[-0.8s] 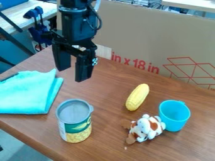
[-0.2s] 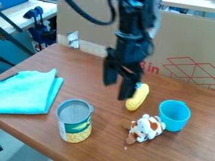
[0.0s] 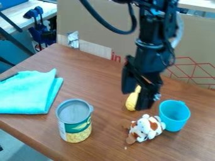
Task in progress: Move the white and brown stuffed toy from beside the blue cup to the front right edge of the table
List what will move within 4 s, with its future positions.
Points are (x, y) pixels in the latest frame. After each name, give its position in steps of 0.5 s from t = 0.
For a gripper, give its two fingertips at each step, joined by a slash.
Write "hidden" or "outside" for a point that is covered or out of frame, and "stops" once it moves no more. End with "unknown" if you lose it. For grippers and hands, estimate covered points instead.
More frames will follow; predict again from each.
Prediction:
white and brown stuffed toy: (144, 129) (145, 129) (146, 130) (146, 131) (143, 131) (149, 136) (166, 150) hidden hidden
black robot gripper: (129, 92)/(143, 109) (138, 106)/(152, 123) (138, 114)/(150, 133) (136, 122)/(147, 140) (134, 123)/(142, 141) (138, 127)/(148, 146) (153, 142)/(164, 156) outside (159, 156)/(181, 160)

